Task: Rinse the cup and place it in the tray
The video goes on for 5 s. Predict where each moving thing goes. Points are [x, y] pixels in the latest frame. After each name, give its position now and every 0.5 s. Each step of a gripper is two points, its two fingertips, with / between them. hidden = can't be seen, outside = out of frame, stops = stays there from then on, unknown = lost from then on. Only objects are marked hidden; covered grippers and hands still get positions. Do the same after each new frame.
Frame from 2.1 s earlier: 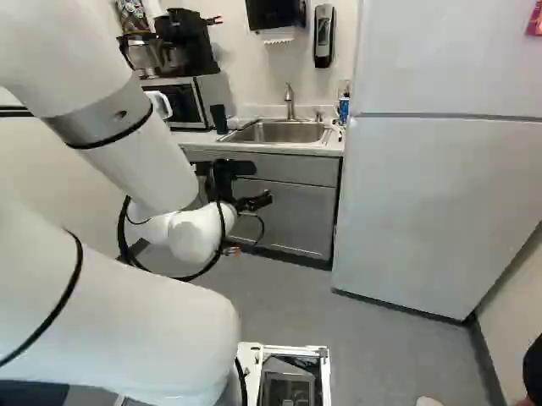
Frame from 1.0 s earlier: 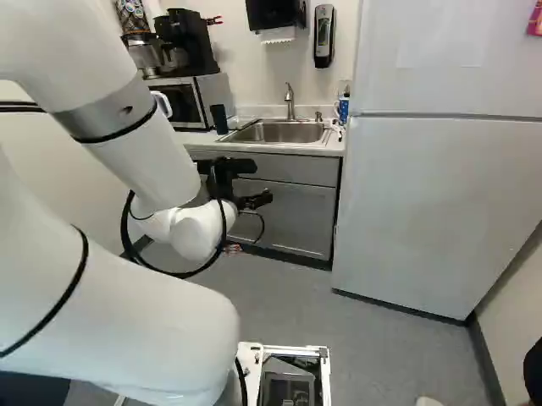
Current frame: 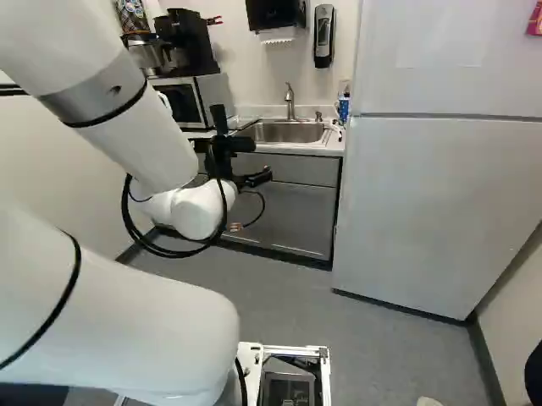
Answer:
black robot gripper: [268, 170]/[228, 166] [268, 158]/[227, 155] [268, 146]/[227, 143] [268, 134]/[227, 132] [268, 122]/[226, 120] [268, 115]/[226, 114] [268, 109]/[226, 108] [268, 102]/[226, 101] [268, 97]/[226, 96] [268, 90]/[226, 89] [268, 86]/[225, 85]

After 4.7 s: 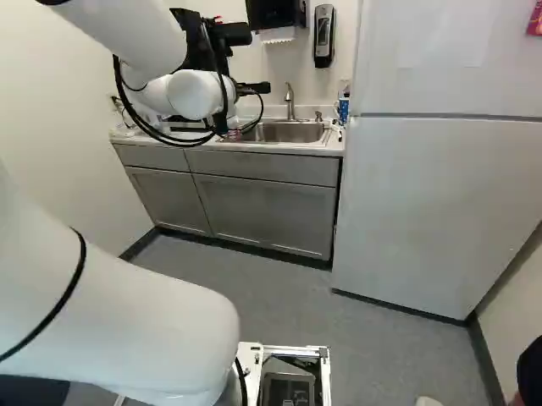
dark cup: [219, 119] [219, 119] [217, 121] [213, 123] [208, 126] [203, 130] [203, 133] [206, 135] [203, 137] [201, 139] [199, 140]
metal faucet handle: [289, 88] [289, 88] [289, 88] [288, 88] [288, 89] [289, 91] [295, 92] [303, 93] stops
black robot gripper: [268, 86]/[225, 85] [268, 86]/[225, 85] [268, 86]/[225, 85] [268, 86]/[225, 85] [268, 87]/[225, 86] [268, 87]/[225, 86] [268, 87]/[225, 86] [269, 87]/[227, 86] [271, 86]/[231, 85] [274, 86]/[235, 85] [278, 85]/[241, 84]

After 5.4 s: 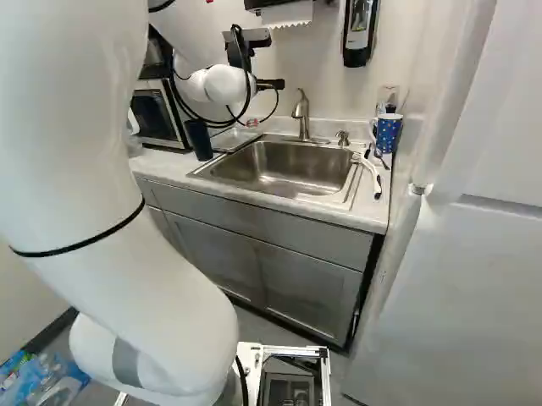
black robot gripper: [283, 84]/[249, 83] [289, 87]/[258, 87] [296, 91]/[268, 91] [301, 92]/[276, 91] [305, 88]/[279, 87] [306, 85]/[279, 84] [307, 85]/[278, 84] [314, 87]/[281, 85] [314, 104]/[278, 102] [312, 126]/[274, 123] [311, 145]/[270, 142]

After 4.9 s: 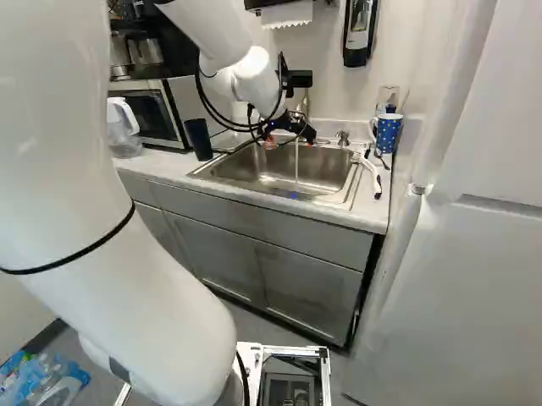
black robot gripper: [311, 143]/[270, 140] [308, 153]/[267, 149] [300, 153]/[258, 149] [286, 153]/[245, 149] [272, 153]/[231, 149] [259, 153]/[219, 149] [247, 152]/[208, 148] [235, 151]/[197, 148] [231, 142]/[194, 139] [227, 132]/[191, 130] [224, 125]/[189, 124]

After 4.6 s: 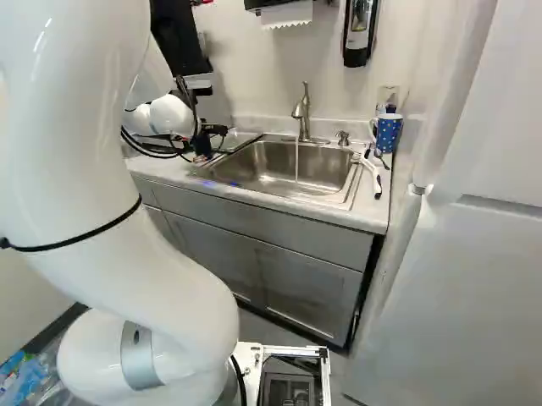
dark cup: [199, 140] [199, 140] [199, 140] [199, 140] [199, 140] [199, 140] [199, 140] [203, 136] [210, 130] [223, 123] [235, 124]
black robot gripper: [226, 130]/[191, 129] [223, 124]/[188, 123] [221, 121]/[187, 120] [222, 124]/[188, 123] [222, 129]/[189, 128] [221, 133]/[190, 132] [216, 137]/[190, 136] [217, 135]/[193, 134] [224, 130]/[199, 128] [236, 124]/[211, 122] [247, 125]/[222, 124]

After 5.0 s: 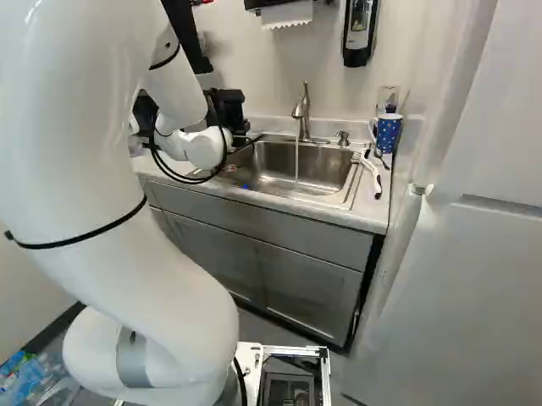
dark cup: [235, 124] [248, 134] [261, 144] [274, 152] [287, 152] [291, 152] stops
black robot gripper: [247, 125]/[222, 124] [261, 135]/[235, 133] [274, 145]/[248, 143] [287, 153]/[262, 151] [301, 154]/[275, 151] [305, 154]/[279, 151] stops

